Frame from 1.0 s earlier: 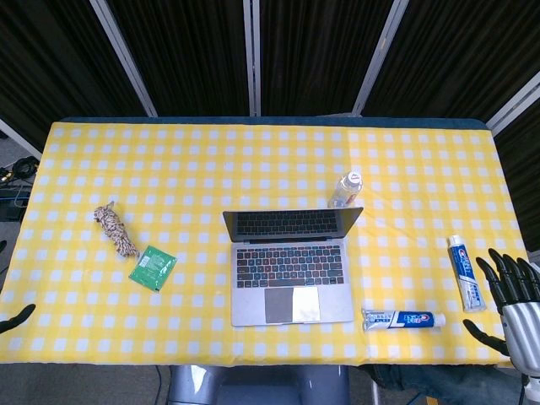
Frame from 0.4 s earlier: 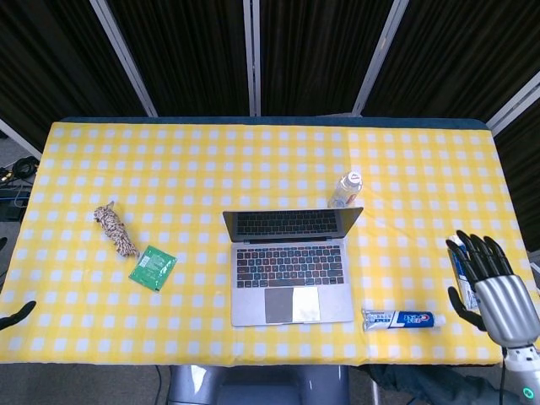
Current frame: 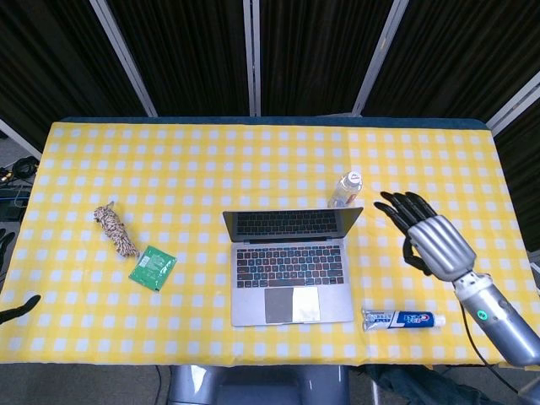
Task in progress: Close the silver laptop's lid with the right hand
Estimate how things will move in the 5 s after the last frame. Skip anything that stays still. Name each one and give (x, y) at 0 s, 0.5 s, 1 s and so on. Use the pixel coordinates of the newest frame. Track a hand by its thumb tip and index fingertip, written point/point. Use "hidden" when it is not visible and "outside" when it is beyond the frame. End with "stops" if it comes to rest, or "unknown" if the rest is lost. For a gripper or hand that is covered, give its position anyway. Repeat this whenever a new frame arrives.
silver laptop: (292, 267) (292, 267) (292, 267) (290, 276) (290, 282) stops
left robot hand: (40, 296)/(13, 234) (39, 293)/(13, 230) (40, 293)/(16, 230) (42, 293)/(19, 230) (43, 294)/(20, 231) (44, 294)/(21, 231) (45, 294)/(22, 232) (46, 295)/(24, 232) (45, 295)/(23, 232) (48, 295)/(27, 233) (54, 297)/(36, 235)
right robot hand: (408, 239)/(375, 203) (363, 208)/(332, 181) (348, 213)/(319, 192) (341, 230)/(314, 218) (337, 268)/(308, 256) (331, 301)/(302, 292) (325, 320)/(297, 314) (324, 326)/(297, 323) (331, 318)/(302, 309) (376, 296)/(354, 261) (432, 284)/(425, 226)

